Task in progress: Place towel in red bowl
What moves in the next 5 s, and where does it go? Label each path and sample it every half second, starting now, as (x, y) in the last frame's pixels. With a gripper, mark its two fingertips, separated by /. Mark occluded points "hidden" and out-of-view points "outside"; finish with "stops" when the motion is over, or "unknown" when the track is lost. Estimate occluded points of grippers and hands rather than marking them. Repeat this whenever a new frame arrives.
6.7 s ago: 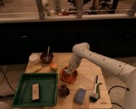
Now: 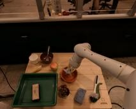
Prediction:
robot's right gripper: (71, 73)/(67, 71) (71, 73)/(67, 71) (71, 73)/(68, 71) (71, 73)/(68, 71) (70, 73)/(68, 71) (70, 73)/(68, 71) (70, 73)/(68, 71) (70, 73)/(68, 71) (71, 73)/(68, 71) (73, 74)/(65, 68) (76, 75)/(64, 66)

